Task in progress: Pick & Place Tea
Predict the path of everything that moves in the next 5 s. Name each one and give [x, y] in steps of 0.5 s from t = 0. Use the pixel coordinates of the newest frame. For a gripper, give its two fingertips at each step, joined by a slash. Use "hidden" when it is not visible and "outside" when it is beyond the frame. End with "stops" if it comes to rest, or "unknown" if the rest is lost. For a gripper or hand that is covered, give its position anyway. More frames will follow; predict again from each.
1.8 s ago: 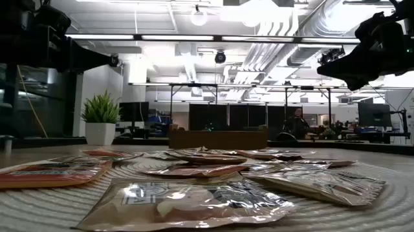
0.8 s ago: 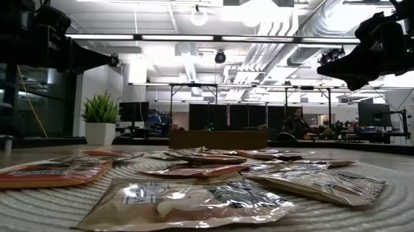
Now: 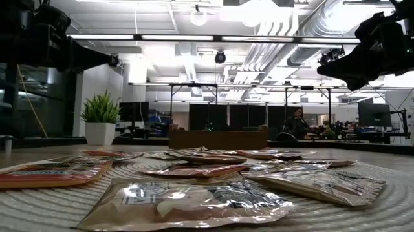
robot's left gripper: [111, 60]/[111, 60] [111, 59]/[111, 59] [111, 59]/[111, 59] [116, 77]/[116, 76] [127, 54]/[127, 53] [121, 75]/[122, 61] [100, 120]/[111, 95] [90, 142]/[107, 117] [93, 154]/[112, 127] stops

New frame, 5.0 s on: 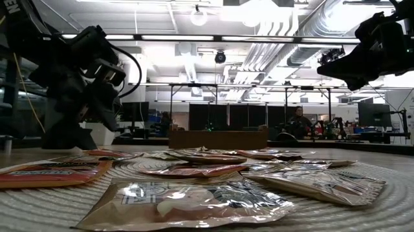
orange tea packet: [107, 154] [107, 154] [109, 153] [114, 151] [118, 150] [122, 149] [132, 137] [143, 122] [159, 107] [176, 91] [189, 91]
robot's left gripper: [95, 153]/[111, 130] [99, 150]/[107, 139] [97, 149]/[105, 138] [105, 142]/[113, 131] [118, 144]/[126, 133] [127, 140]/[127, 139] [139, 126]/[139, 126] [140, 105]/[140, 105] [157, 64]/[157, 64] [169, 66]/[169, 66] [185, 81]/[185, 81]

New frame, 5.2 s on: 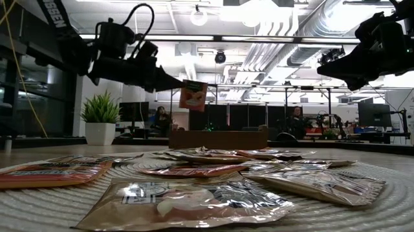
orange tea packet: [193, 95] [190, 112] [190, 121] [191, 130] hidden hidden hidden hidden hidden hidden hidden
robot's left gripper: [185, 85]/[185, 85] [183, 102]/[183, 102] [186, 110]/[186, 110] [185, 115]/[185, 114] [187, 104]/[190, 99] [179, 90]/[172, 76] [152, 91]/[138, 80] [134, 101]/[112, 92] [141, 125]/[116, 118] [157, 136]/[122, 132] [155, 148]/[121, 146]

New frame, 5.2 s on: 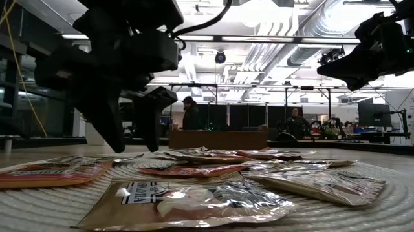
beige and black tea packet: [94, 159] [94, 159] [98, 158] [101, 156] [103, 153] [142, 120] [198, 83] [219, 91] [229, 107] [225, 113] [221, 120]
robot's left gripper: [152, 149]/[117, 149] [149, 154]/[113, 157] [147, 163]/[113, 168] [140, 171]/[121, 174] [131, 165]/[131, 165] [161, 112]/[161, 112] [215, 69]/[215, 69] [219, 87]/[219, 87] [230, 103]/[230, 103] [220, 110]/[220, 110] [217, 121]/[217, 121]

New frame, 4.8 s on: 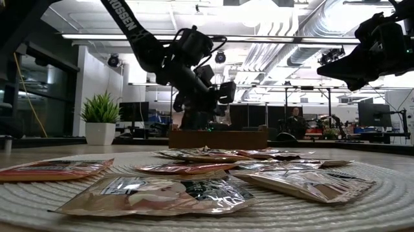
beige and black tea packet: [221, 117] [221, 125] [221, 128] hidden hidden hidden hidden hidden hidden hidden hidden
robot's left gripper: [219, 113]/[219, 113] [220, 121]/[220, 121] [218, 121]/[218, 121] [207, 117]/[215, 117] [210, 118]/[218, 117] [225, 101]/[232, 101] [213, 97]/[219, 96] [205, 99]/[210, 96] [214, 102]/[222, 94] [207, 105]/[219, 95] [202, 115]/[213, 106]

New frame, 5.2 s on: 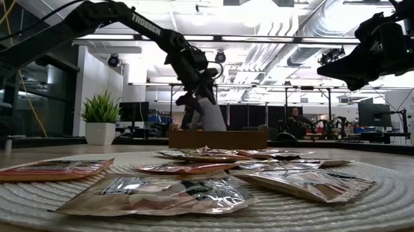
robot's left gripper: [203, 114]/[214, 105] [205, 114]/[215, 104] [205, 114]/[215, 104] [205, 114]/[215, 104] [205, 114]/[215, 104] [204, 112]/[213, 102] [204, 114]/[213, 102] [205, 122]/[215, 110] [204, 123]/[214, 111] [203, 132]/[213, 121] [203, 140]/[214, 129]
robot's right gripper: [317, 73]/[317, 73] [316, 74]/[315, 74] [315, 69]/[315, 69] [317, 55]/[317, 56] [284, 65]/[284, 66] [248, 100]/[248, 100] [230, 121]/[230, 122] [231, 131]/[231, 132] [229, 133]/[229, 134] [227, 135]/[228, 135] [226, 138]/[227, 138]

